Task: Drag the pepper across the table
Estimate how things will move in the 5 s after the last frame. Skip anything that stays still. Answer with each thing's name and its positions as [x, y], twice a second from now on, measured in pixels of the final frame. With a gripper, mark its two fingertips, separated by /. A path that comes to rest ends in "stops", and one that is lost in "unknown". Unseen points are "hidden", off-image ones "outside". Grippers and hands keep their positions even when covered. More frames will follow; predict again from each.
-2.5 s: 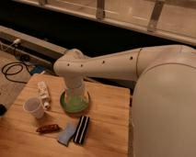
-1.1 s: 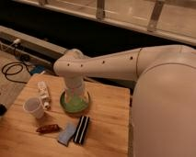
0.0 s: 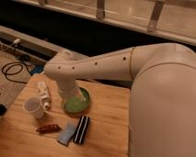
robot's right gripper: [64, 107]/[82, 99] [60, 112]/[74, 97] [57, 113]/[70, 98] [47, 118]/[57, 102] [47, 119]/[57, 104] [47, 120]/[56, 104] [47, 120]/[57, 104] [47, 120]/[56, 104] [46, 121]/[55, 105] [47, 128]/[56, 112] [43, 134]/[52, 117]

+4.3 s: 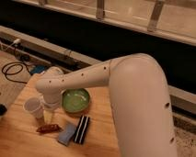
dark red pepper: [48, 129] [48, 129] [48, 129] [48, 129] [48, 129] [48, 130] [48, 131] [44, 136] [41, 142] [40, 149] [39, 152]
robot's right gripper: [48, 124]/[57, 108] [45, 132]/[54, 116] [42, 135]/[50, 118] [42, 135]/[50, 119] [43, 137]/[49, 121] [43, 136]/[48, 125] [45, 132]/[46, 131] [41, 135]/[41, 133] [39, 143]/[39, 142] [37, 151]/[38, 150] [37, 154]/[38, 152]

